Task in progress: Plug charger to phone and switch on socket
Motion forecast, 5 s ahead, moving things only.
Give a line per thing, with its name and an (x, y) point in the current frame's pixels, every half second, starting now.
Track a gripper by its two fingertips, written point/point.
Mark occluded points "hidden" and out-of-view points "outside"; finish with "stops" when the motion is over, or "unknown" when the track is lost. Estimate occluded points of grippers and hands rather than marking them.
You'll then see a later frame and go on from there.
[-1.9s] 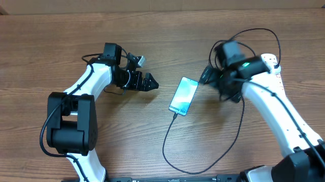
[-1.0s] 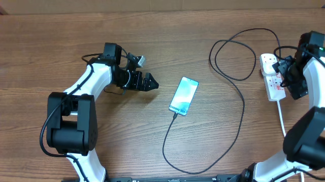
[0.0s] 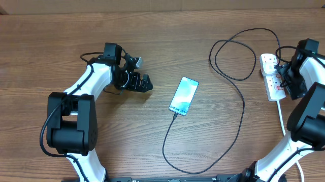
robot's left gripper: (134, 85)/(151, 87) (122, 85)/(142, 88) stops
robot's right gripper: (284, 77)/(295, 97) (283, 77)/(294, 97) (283, 76)/(295, 95) (284, 70)/(296, 90) (284, 70)/(295, 90) (282, 76)/(293, 96) (281, 76)/(293, 95) (280, 75)/(292, 95) (279, 76)/(293, 95) (270, 79)/(286, 96) (270, 79)/(287, 96)

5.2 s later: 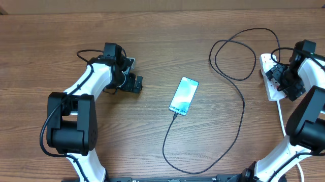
robot's left gripper: (121, 85)/(141, 88) (121, 85)/(141, 88) (121, 85)/(141, 88) (121, 85)/(141, 88) (121, 85)/(141, 88) (121, 85)/(141, 88) (121, 85)/(141, 88) (121, 79)/(142, 83) (116, 61)/(140, 68) (114, 59)/(139, 66) (129, 80)/(152, 89)

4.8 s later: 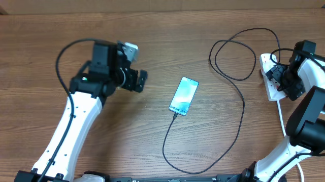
robot's left gripper: (124, 69)/(147, 78) (130, 89)/(152, 98) (127, 107)/(148, 117) (132, 88)/(153, 99) (126, 88)/(147, 97) (122, 100)/(143, 109) (117, 111)/(138, 119) (112, 113)/(135, 120) (105, 104)/(131, 113) stops

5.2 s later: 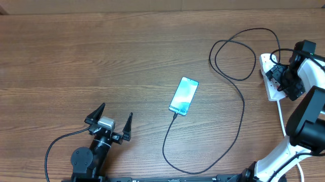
robot's right gripper: (270, 79)/(288, 95) (270, 79)/(288, 95) (270, 79)/(288, 95) (270, 79)/(288, 95) (270, 79)/(288, 95) (270, 79)/(288, 95) (270, 79)/(288, 95) (270, 79)/(288, 95) (270, 79)/(288, 95) (271, 78)/(288, 95) (278, 52)/(297, 71)

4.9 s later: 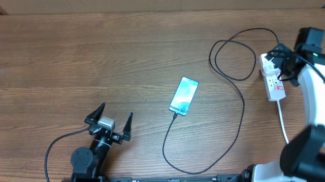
robot's right gripper: (274, 56)/(293, 74) (290, 44)/(310, 65) (260, 94)/(278, 112) (257, 99)/(276, 117) (258, 99)/(276, 117) (244, 96)/(265, 111) (243, 94)/(264, 109) (242, 63)/(262, 75) (219, 70)/(241, 71) (216, 84)/(238, 83) (217, 101)/(238, 98)

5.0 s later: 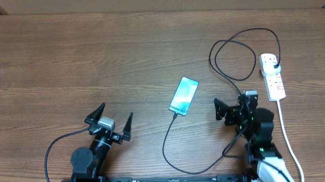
robot's right gripper: (217, 101)/(238, 98) (218, 108)/(240, 106) (220, 109)/(243, 106) (223, 106)/(248, 101) (226, 105)/(251, 100) stops

